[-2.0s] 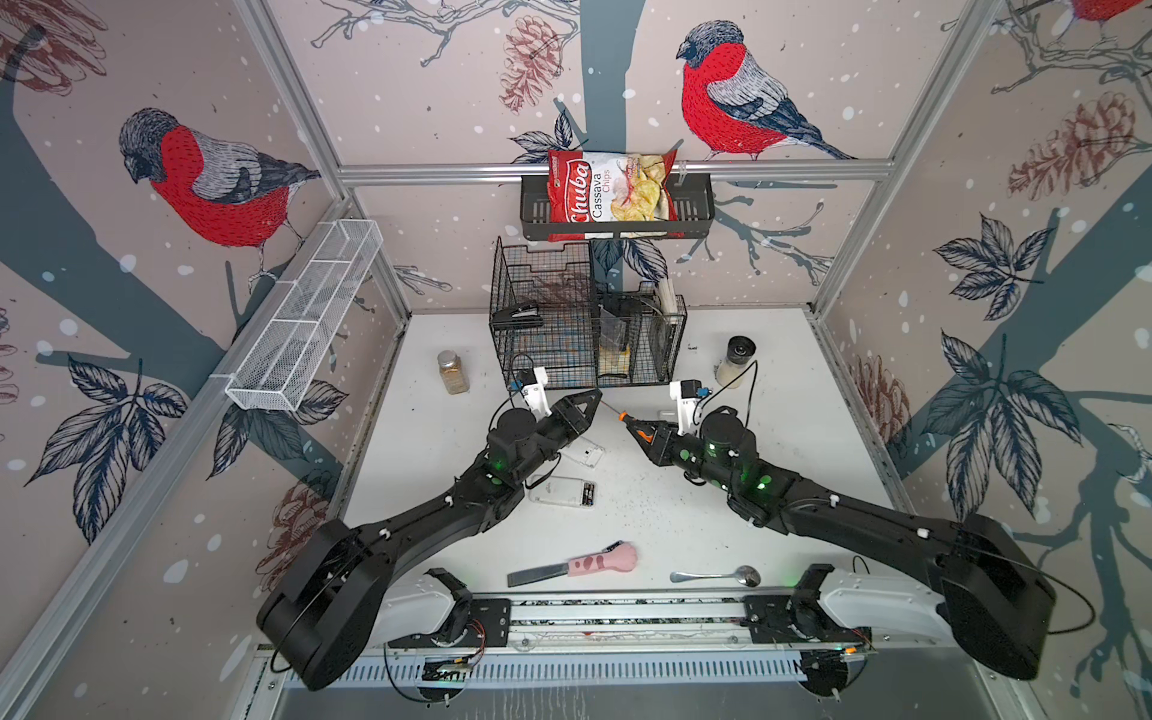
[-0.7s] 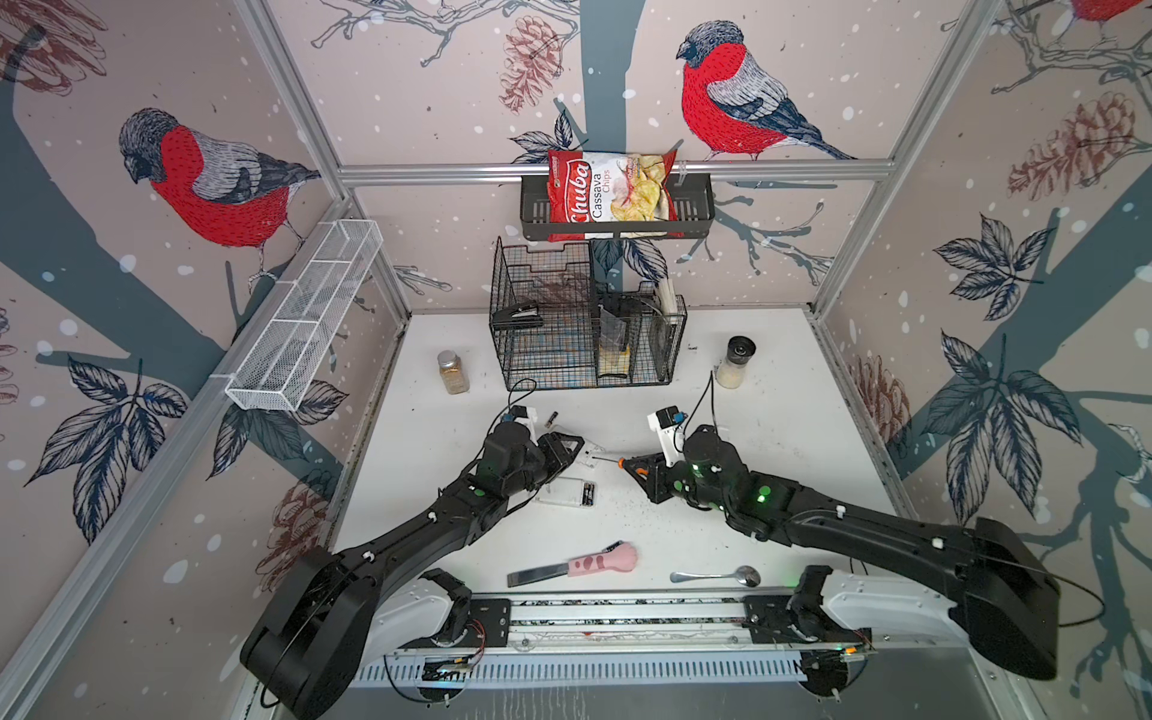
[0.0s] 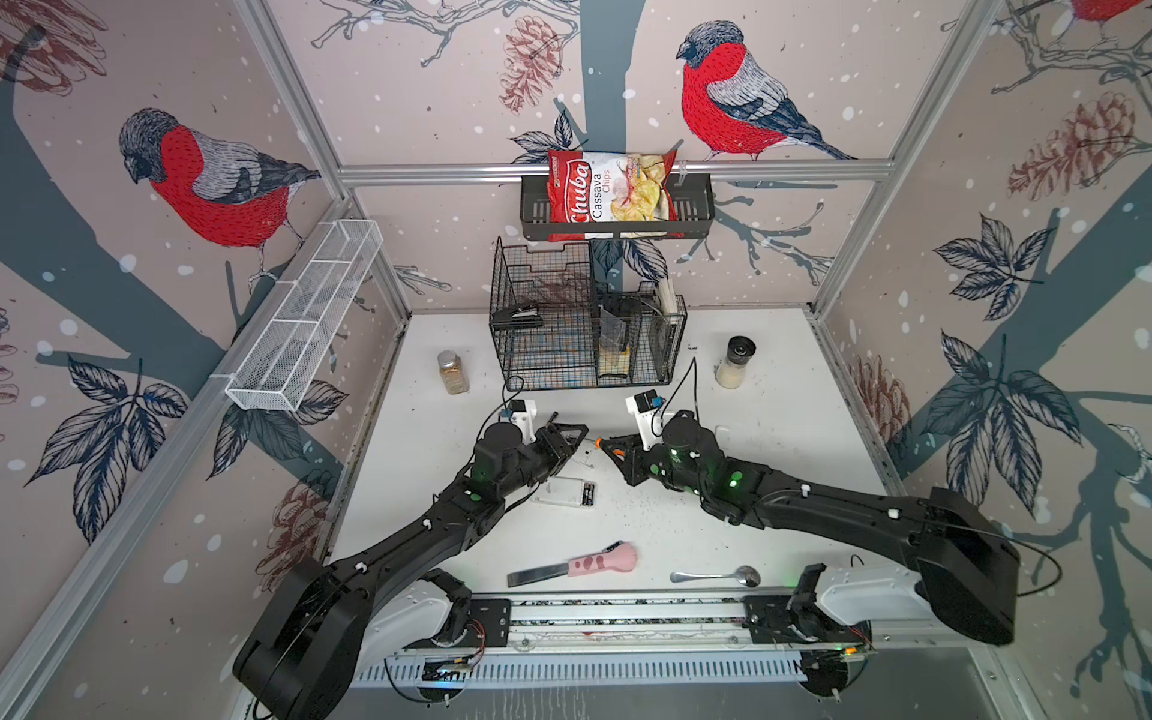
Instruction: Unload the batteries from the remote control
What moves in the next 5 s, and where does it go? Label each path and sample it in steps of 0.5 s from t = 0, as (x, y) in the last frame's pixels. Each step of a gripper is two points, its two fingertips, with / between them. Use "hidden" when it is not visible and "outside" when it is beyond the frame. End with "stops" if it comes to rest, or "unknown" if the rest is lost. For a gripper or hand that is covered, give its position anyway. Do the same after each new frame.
orange and black screwdriver: (605, 445) (594, 434) stops
robot's left gripper: (578, 439)/(587, 428) (582, 432)/(588, 421) (586, 420)/(591, 411) (585, 413)/(586, 409) (585, 411)/(586, 406) (582, 407)/(583, 404) (580, 404)/(582, 401) (579, 402)/(581, 400) (577, 406)/(580, 403) stops
robot's right gripper: (603, 445)/(608, 442) (588, 430)/(593, 427) (585, 426)/(590, 424) (583, 423)/(588, 422) (582, 423)/(589, 420) (583, 421)/(592, 419) (584, 418)/(587, 418) (585, 415)/(590, 415) (585, 415)/(590, 416) stops

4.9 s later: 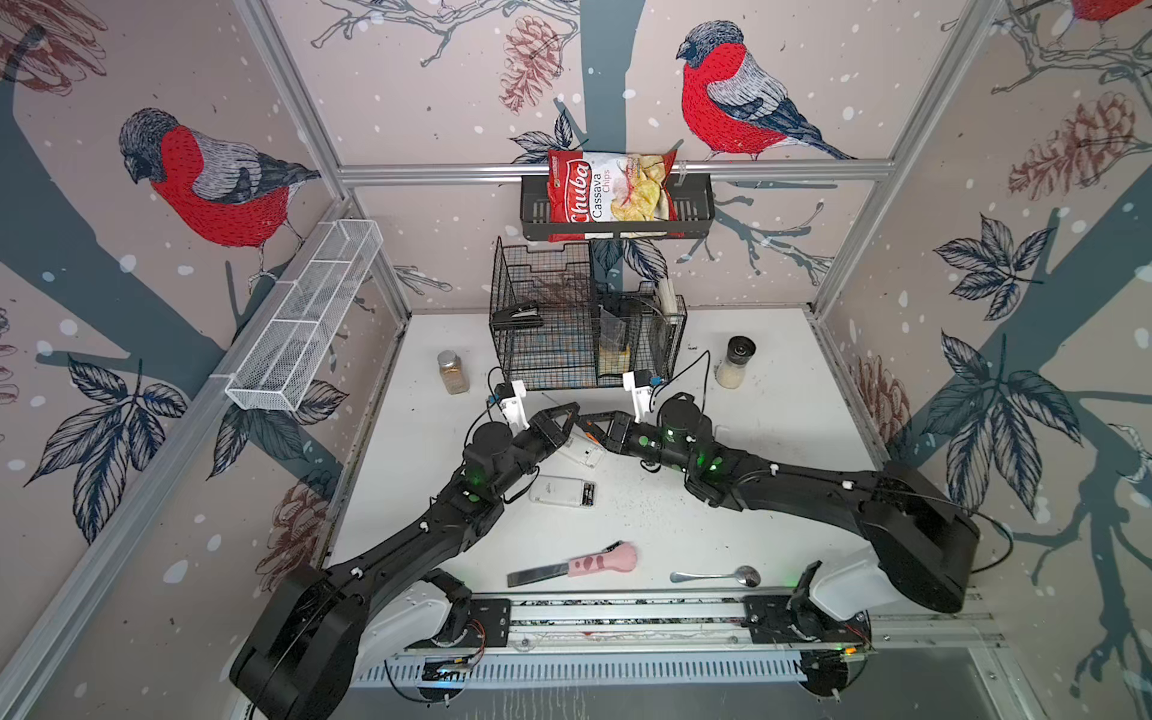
white remote with open battery bay: (563, 491) (563, 491) (563, 491) (564, 491) (565, 488) (565, 483) (565, 482) (570, 487) hidden hidden (594, 486)
orange and black screwdriver: (587, 425) (599, 452) (623, 493) (617, 519) (617, 506) (615, 488) (622, 482) (633, 478) stops
small dark battery: (587, 493) (587, 493) (587, 493) (587, 491) (588, 480) (583, 468) (583, 467) hidden hidden hidden hidden
robot's left gripper: (574, 409)/(578, 405) (558, 412)/(567, 406) (552, 439)/(558, 435) (549, 460)/(559, 455) (545, 465)/(560, 458) (540, 477)/(566, 469) (541, 474)/(571, 470) (551, 479)/(581, 481) (561, 491)/(591, 497) (560, 498)/(582, 502) (577, 500)/(599, 509)
robot's right gripper: (582, 420)/(587, 421) (603, 454)/(609, 453) (625, 498)/(633, 497) (616, 523)/(624, 522) (620, 504)/(628, 504) (614, 483)/(621, 483) (623, 482)/(630, 481) (633, 479)/(641, 479) stops

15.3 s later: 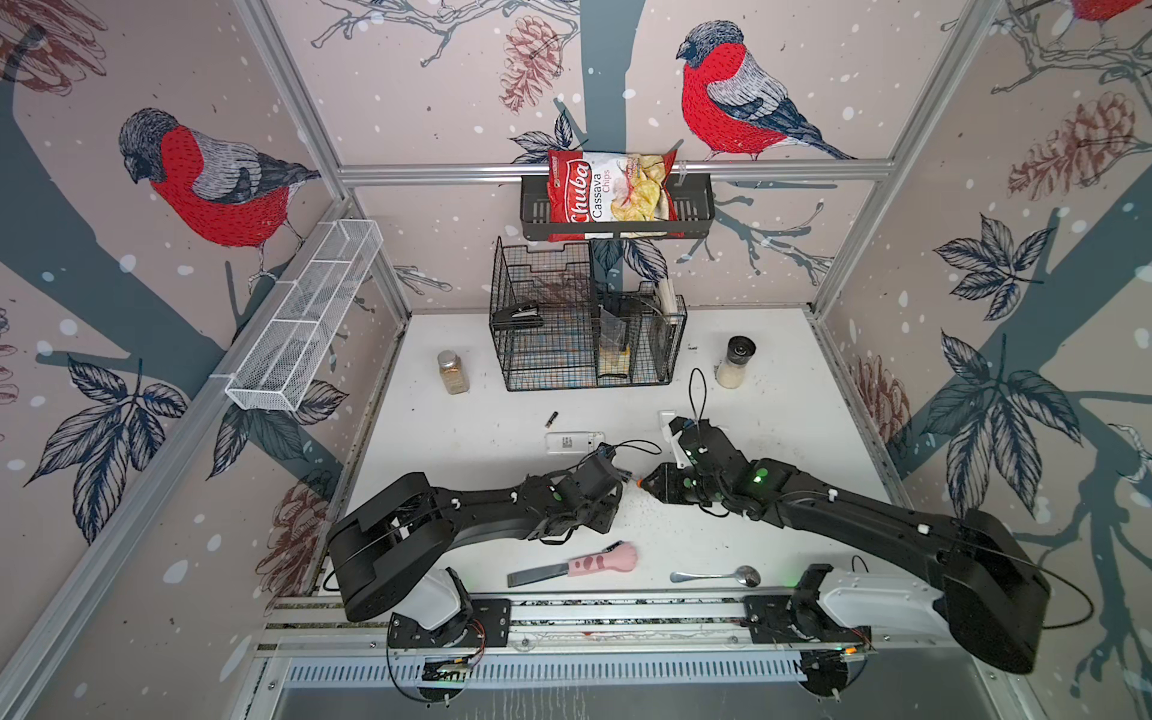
small dark battery: (623, 473) (623, 473) (624, 472) (625, 457) (627, 428) (629, 410) stops
robot's left gripper: (592, 505)/(613, 515) (592, 505)/(613, 515) (592, 505)/(613, 515) (592, 505)/(613, 514) (592, 501)/(619, 513) (580, 495)/(615, 509) (549, 496)/(586, 504) (550, 492)/(584, 494) (555, 488)/(585, 484) stops

